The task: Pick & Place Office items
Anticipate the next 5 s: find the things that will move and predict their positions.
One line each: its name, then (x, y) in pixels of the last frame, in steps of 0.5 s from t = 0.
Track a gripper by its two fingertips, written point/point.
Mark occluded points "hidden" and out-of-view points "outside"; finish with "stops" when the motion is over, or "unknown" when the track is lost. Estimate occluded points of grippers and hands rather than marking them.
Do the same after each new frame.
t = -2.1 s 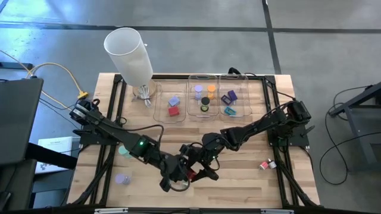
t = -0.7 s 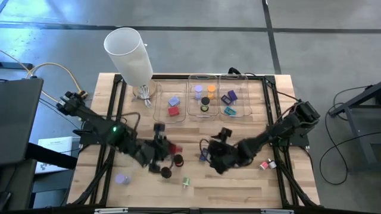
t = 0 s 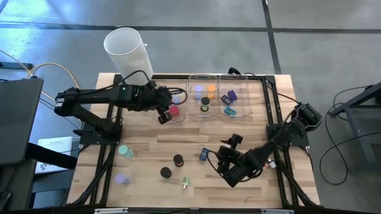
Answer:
robot's left gripper: (168, 98)/(171, 103) (165, 100)/(167, 104) (163, 103)/(165, 107) (167, 104)/(169, 107) (169, 105)/(171, 109) (166, 108)/(166, 112) (166, 108)/(164, 111) (166, 108)/(164, 111) (170, 107)/(169, 111) (172, 98)/(172, 102) (170, 96)/(168, 99)
robot's right gripper: (215, 151)/(220, 140) (214, 155)/(219, 144) (214, 156)/(218, 147) (213, 154)/(217, 147) stops

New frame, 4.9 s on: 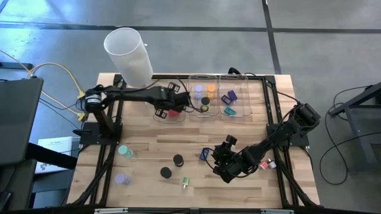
robot's left gripper: (170, 96)/(168, 99) (169, 95)/(167, 99) (168, 97)/(167, 101) (168, 98)/(166, 102) (169, 98)/(166, 102) (170, 101)/(167, 105) (171, 95)/(167, 98) (172, 94)/(168, 97) (174, 98)/(169, 103) (169, 117)/(169, 127) (164, 122)/(165, 132)

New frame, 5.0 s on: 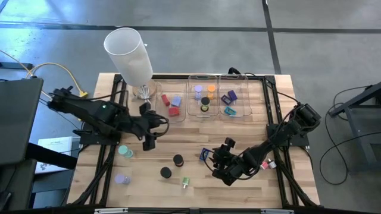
robot's left gripper: (164, 122)/(165, 132) (169, 129)/(170, 140) (171, 127)/(173, 142) (173, 137)/(175, 153) (180, 148)/(181, 164) stops
robot's right gripper: (209, 157)/(212, 150) (209, 157)/(212, 150) (209, 157)/(212, 150) (209, 157)/(212, 150) (211, 162)/(214, 155) (213, 166)/(215, 158) stops

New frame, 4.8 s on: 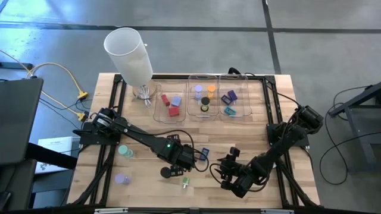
robot's left gripper: (178, 148)/(180, 163) (178, 150)/(180, 164) (178, 151)/(180, 163) (179, 153)/(180, 161) (180, 151)/(181, 159) (186, 130)/(188, 138) (193, 101)/(196, 108) (195, 93)/(198, 99) (195, 95)/(198, 101) stops
robot's right gripper: (215, 168)/(217, 160) (215, 168)/(217, 161) (215, 168)/(217, 161) (215, 168)/(217, 161) (215, 168)/(217, 161) (215, 169)/(218, 161) (216, 165)/(219, 157) (218, 159)/(221, 152) stops

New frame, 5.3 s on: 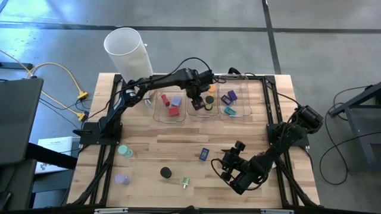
robot's left gripper: (194, 96)/(197, 101) (194, 98)/(197, 104) (194, 97)/(197, 106) (193, 93)/(197, 102) (178, 104)/(181, 115) (179, 124)/(179, 135) (177, 136)/(175, 149) (177, 139)/(174, 151) (178, 134)/(175, 146) stops
robot's right gripper: (218, 157)/(221, 150) (218, 157)/(222, 150) (219, 157)/(222, 150) (219, 157)/(222, 150) (219, 158)/(222, 151) (220, 162)/(223, 155) (238, 175)/(242, 168) (251, 185)/(256, 180) (255, 186)/(262, 183) (255, 183)/(261, 179) (252, 180)/(263, 175)

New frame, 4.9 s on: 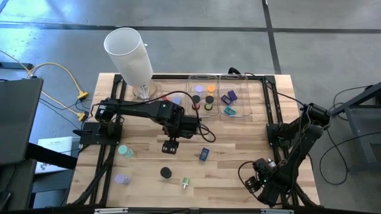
robot's left gripper: (178, 132)/(175, 145) (178, 132)/(175, 145) (178, 132)/(174, 144) (178, 132)/(174, 144) (179, 133)/(176, 145) (180, 133)/(177, 145) (180, 133)/(177, 145) (183, 133)/(181, 145) (185, 130)/(184, 142) stops
robot's right gripper: (253, 181)/(262, 176) (248, 182)/(263, 177) (237, 180)/(248, 175) (248, 175)/(260, 171) (258, 175)/(270, 168) (269, 172)/(277, 162) (266, 171)/(271, 160) (269, 166)/(267, 154) (269, 168)/(265, 158) (267, 169)/(263, 160) (266, 172)/(262, 162)

